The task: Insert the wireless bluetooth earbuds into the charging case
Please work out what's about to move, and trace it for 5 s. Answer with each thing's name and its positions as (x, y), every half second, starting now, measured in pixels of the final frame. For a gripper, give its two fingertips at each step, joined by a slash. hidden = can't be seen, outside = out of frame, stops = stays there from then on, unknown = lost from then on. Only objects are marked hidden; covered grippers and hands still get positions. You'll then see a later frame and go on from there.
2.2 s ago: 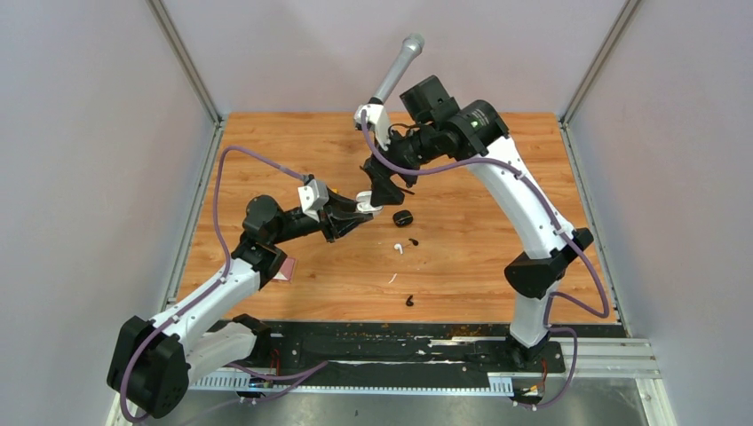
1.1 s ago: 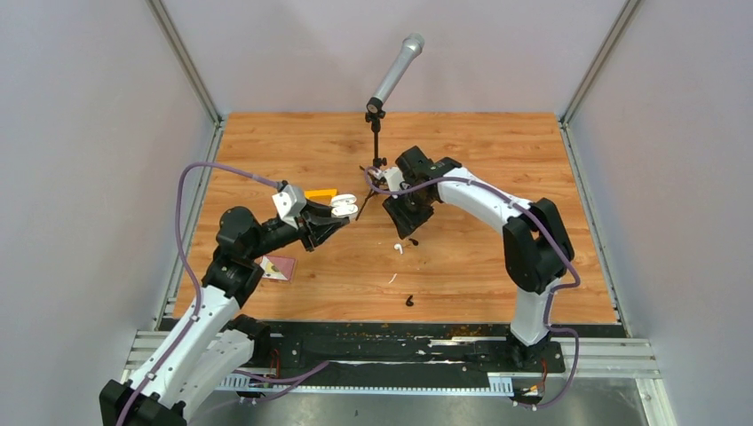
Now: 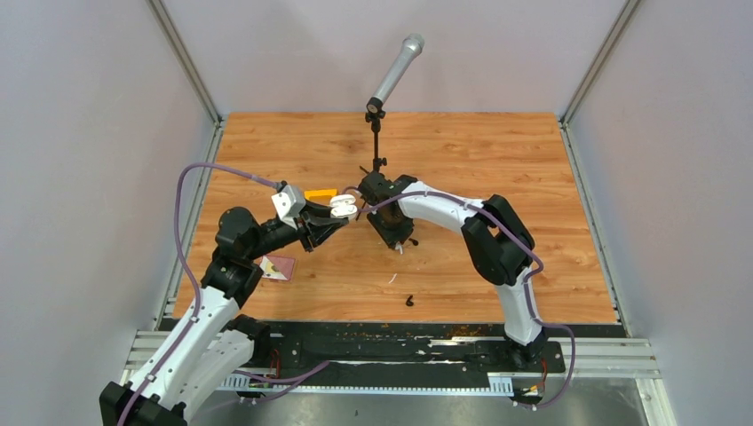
white earbud: (399, 248) (395, 251) (387, 255) (382, 255) (381, 255) hidden hidden hidden hidden hidden hidden
robot's right gripper: (393, 247)/(401, 242) (396, 251)/(400, 248) (396, 250)/(399, 249) (398, 232)/(400, 227) (390, 251)/(384, 236) (382, 258)/(374, 246) (385, 263)/(378, 253) (383, 262)/(377, 254) (383, 262)/(377, 254) (380, 258)/(377, 253) (388, 242)/(387, 237)

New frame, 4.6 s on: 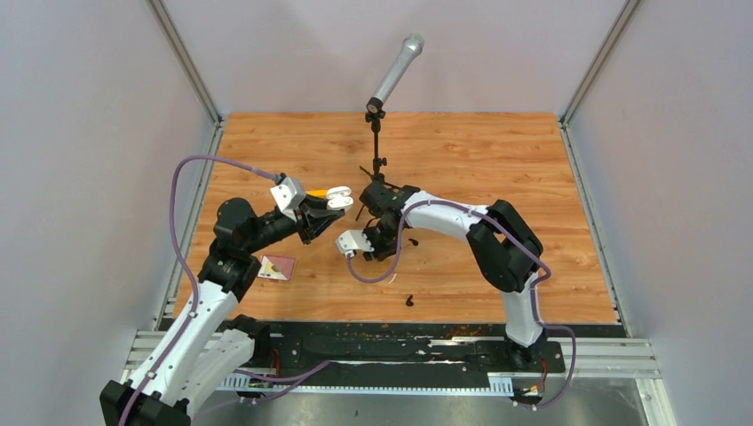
white charging case: (339, 198) (349, 194) (363, 192) (373, 186) (355, 178) (324, 179) (310, 180) (311, 178) stops
robot's left gripper: (339, 204)/(343, 210) (344, 196)/(347, 202) (364, 202)/(366, 208) (374, 189)/(376, 196) (363, 183)/(366, 190) (321, 189)/(326, 196) (310, 187)/(315, 193) (314, 185)/(319, 191) stops
robot's right gripper: (381, 259)/(378, 253) (394, 228)/(394, 223) (389, 182)/(389, 176) (362, 167)/(362, 164) (377, 149)/(378, 145) (389, 203)/(389, 194) (345, 225)/(344, 218) (334, 214)/(334, 207) (338, 224)/(337, 217) stops

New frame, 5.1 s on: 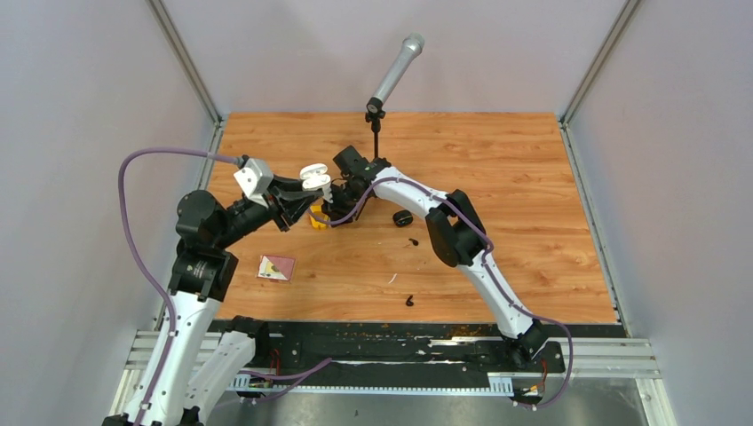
white charging case: (315, 177) (315, 175) (316, 169) (333, 172) (359, 180) (366, 172) (364, 165) stops
white earbud: (328, 224) (331, 226) (342, 231) (377, 218) hidden hidden hidden hidden hidden hidden hidden
robot's left gripper: (316, 183)/(321, 189) (317, 182)/(322, 188) (315, 175)/(320, 181) (329, 178)/(333, 184) (366, 188)/(368, 195) (372, 182)/(375, 188) (371, 173)/(374, 179) stops
robot's right gripper: (334, 225)/(333, 216) (333, 224)/(332, 220) (341, 229)/(341, 225) (383, 231)/(383, 225) (383, 168)/(384, 160) (364, 157)/(365, 150) (361, 159)/(361, 152) (361, 163)/(361, 157) (361, 167)/(361, 161) (363, 172)/(362, 156) (376, 177)/(378, 150)

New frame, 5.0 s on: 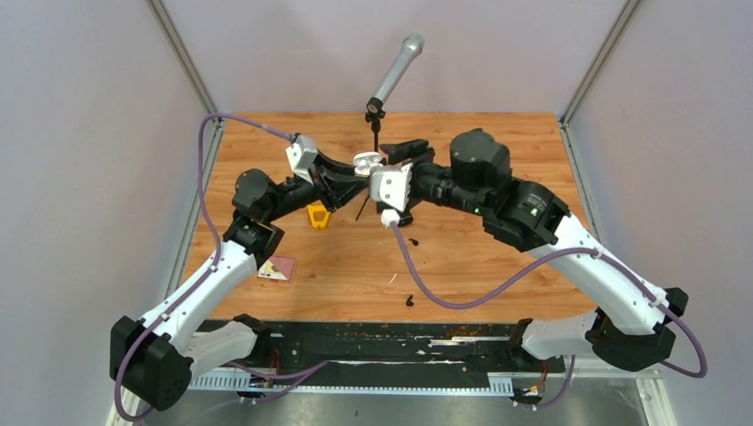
white charging case: (367, 164) (368, 186) (368, 192) (367, 194) (367, 194) (367, 194) (369, 195) (364, 193) (362, 209) (364, 225) (364, 228)
robot's left gripper: (371, 172)/(374, 178) (371, 192)/(373, 199) (371, 198)/(373, 206) (372, 200)/(373, 208) (372, 201)/(373, 209) (371, 199)/(373, 207) (371, 202)/(373, 210) (370, 196)/(373, 203) (363, 207)/(366, 212) (365, 231)/(368, 232) (363, 232)/(368, 231)
robot's right gripper: (377, 174)/(379, 148) (374, 183)/(374, 171) (374, 202)/(372, 189) (373, 206)/(370, 190) (367, 208)/(364, 192) (368, 207)/(365, 191) (381, 223)/(376, 178) (375, 225)/(370, 184) (402, 212)/(408, 174) (431, 213)/(446, 180) (434, 214)/(449, 183)

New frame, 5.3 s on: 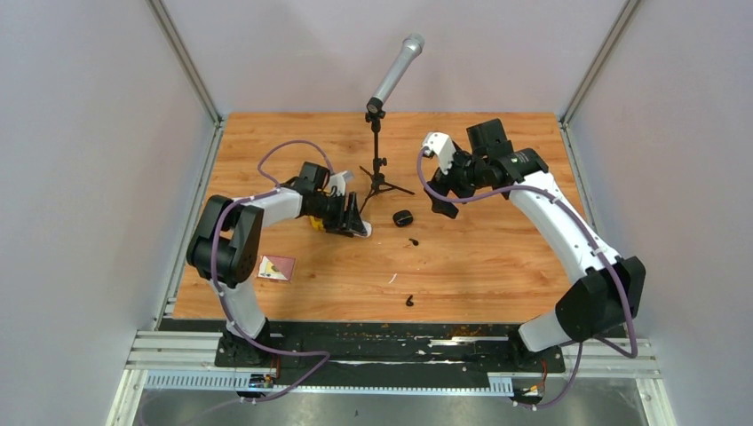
black charging case: (402, 218) (402, 218) (402, 218) (408, 218) (411, 218) (412, 218) (414, 219) (416, 218) (420, 218) (426, 215) hidden
robot's left gripper: (354, 234)/(366, 233) (324, 211)/(338, 214) (314, 215)/(329, 218) (312, 212)/(327, 214) (314, 211)/(328, 214) (317, 211)/(331, 213) (317, 210)/(332, 212) (317, 209)/(331, 211) (318, 211)/(331, 213) (344, 204)/(353, 211) (387, 175)/(393, 188)
robot's right gripper: (433, 209)/(448, 181) (411, 213)/(430, 206) (396, 209)/(414, 205) (398, 211)/(418, 204) (413, 220)/(433, 212) (410, 223)/(431, 210) (410, 224)/(425, 213) (411, 221)/(423, 211) (413, 223)/(422, 214) (425, 210)/(432, 194) (404, 193)/(410, 173)

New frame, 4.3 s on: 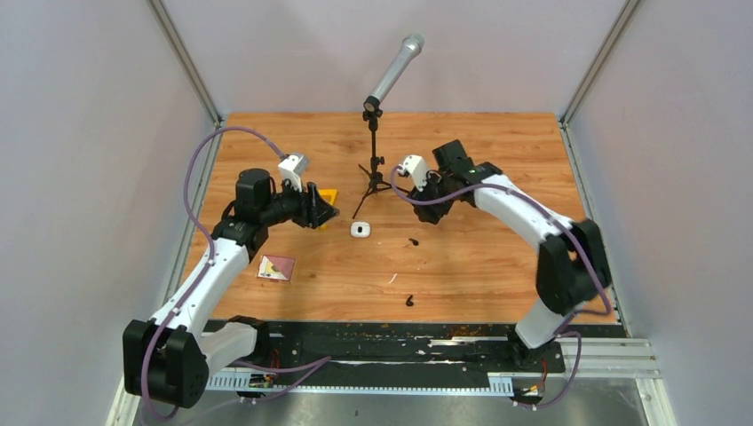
black charging case: (426, 215) hidden hidden hidden hidden hidden (387, 190) (391, 195) stops
robot's left gripper: (328, 206)/(339, 211) (377, 185)/(383, 197) (394, 175)/(399, 187) (396, 177)/(400, 187) (401, 176)/(403, 190) (401, 180)/(402, 186) (387, 195)/(388, 201) (393, 197)/(393, 205) (395, 200)/(395, 207) (395, 194)/(395, 207) (393, 193)/(394, 208)
robot's right gripper: (421, 219)/(429, 206) (409, 203)/(415, 183) (398, 183)/(403, 163) (397, 184)/(401, 165) (394, 187)/(398, 167) (395, 191)/(399, 169) (410, 198)/(415, 171) (400, 208)/(399, 190) (397, 204)/(397, 195) stops

